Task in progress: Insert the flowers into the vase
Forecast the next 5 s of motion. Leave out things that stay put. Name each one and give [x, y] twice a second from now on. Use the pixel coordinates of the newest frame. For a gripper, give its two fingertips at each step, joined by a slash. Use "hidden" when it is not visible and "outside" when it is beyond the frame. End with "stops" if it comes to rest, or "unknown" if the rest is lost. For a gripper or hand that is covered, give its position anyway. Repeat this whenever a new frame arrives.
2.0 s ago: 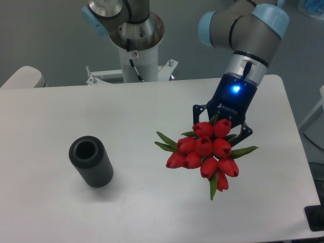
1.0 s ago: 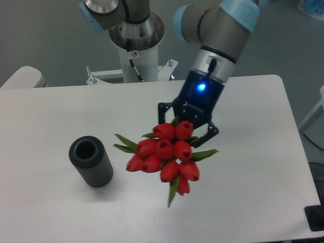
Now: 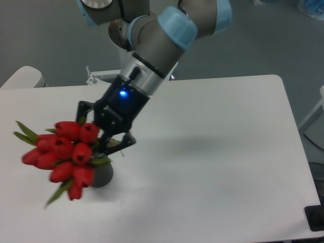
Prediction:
red tulip bouquet: [67, 155] [40, 144] [27, 134] [45, 123] [45, 112] [44, 113] [44, 114] [42, 117] [45, 124] [48, 130] [50, 135]
gripper: [84, 164]/[74, 155] [51, 155]/[43, 146] [37, 150]/[29, 140] [58, 140]/[50, 129] [51, 131]/[44, 120] [50, 135]/[45, 126] [51, 134]/[46, 125] [48, 136]/[43, 126] [50, 141]/[46, 132] [53, 144]/[49, 135] [55, 148]/[51, 139]

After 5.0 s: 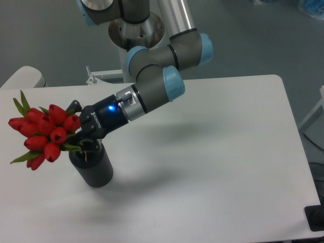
red tulip bouquet: [50, 135] [53, 140] [56, 143] [59, 144] [63, 146] [71, 149] [79, 150] [84, 149] stops
gripper: [55, 148]/[51, 139] [57, 152]/[53, 144] [60, 153]/[56, 145] [63, 155]/[59, 146] [67, 158]/[61, 147] [74, 161]/[66, 144] [84, 166]/[70, 139] [95, 167]/[79, 139] [99, 166]/[83, 138] [99, 164]/[82, 136] [106, 160]/[88, 134]

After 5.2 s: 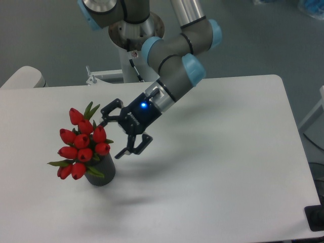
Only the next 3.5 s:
gripper: [114, 156]/[95, 131] [158, 151]/[133, 132] [208, 146]/[179, 132] [256, 134]/[226, 125] [281, 125]/[250, 116] [270, 127]/[242, 112] [279, 135]/[249, 118] [277, 141]/[247, 123]

